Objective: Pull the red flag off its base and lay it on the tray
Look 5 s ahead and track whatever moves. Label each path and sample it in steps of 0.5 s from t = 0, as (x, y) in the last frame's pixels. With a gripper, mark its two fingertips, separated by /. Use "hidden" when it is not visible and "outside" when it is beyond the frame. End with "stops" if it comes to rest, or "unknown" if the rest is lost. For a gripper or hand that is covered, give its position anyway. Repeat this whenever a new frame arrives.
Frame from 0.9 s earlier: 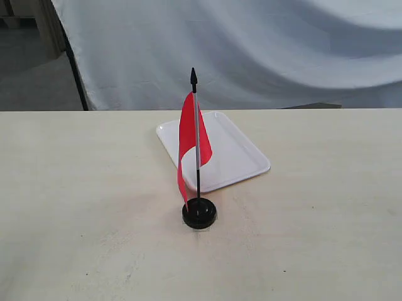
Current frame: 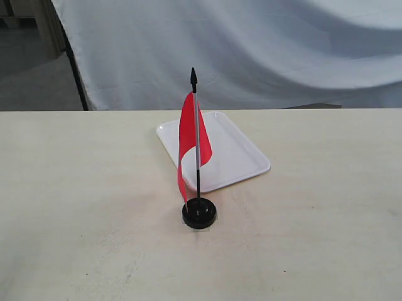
red flag on a pole: (194, 135) (194, 135) (194, 135) (194, 135) (194, 135) (194, 135) (196, 135) (197, 135) (214, 112) (242, 80) (242, 101)
robot's right gripper: outside outside outside (247, 174)/(247, 174) (218, 207)/(243, 181) (191, 199)/(223, 166) (187, 166)/(221, 142) (188, 170)/(212, 154) (197, 165)/(198, 164) (250, 112)/(251, 111) (250, 131)/(252, 130)

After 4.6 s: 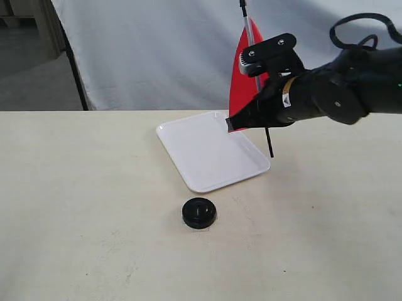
red flag on a pole: (250, 80) (240, 107) (230, 133) (224, 145) stops
robot's right gripper: (257, 114)/(259, 113) (242, 134)/(244, 133) (236, 153)/(237, 152) (220, 161)/(249, 144) (309, 155)/(309, 155) outside outside outside outside outside outside

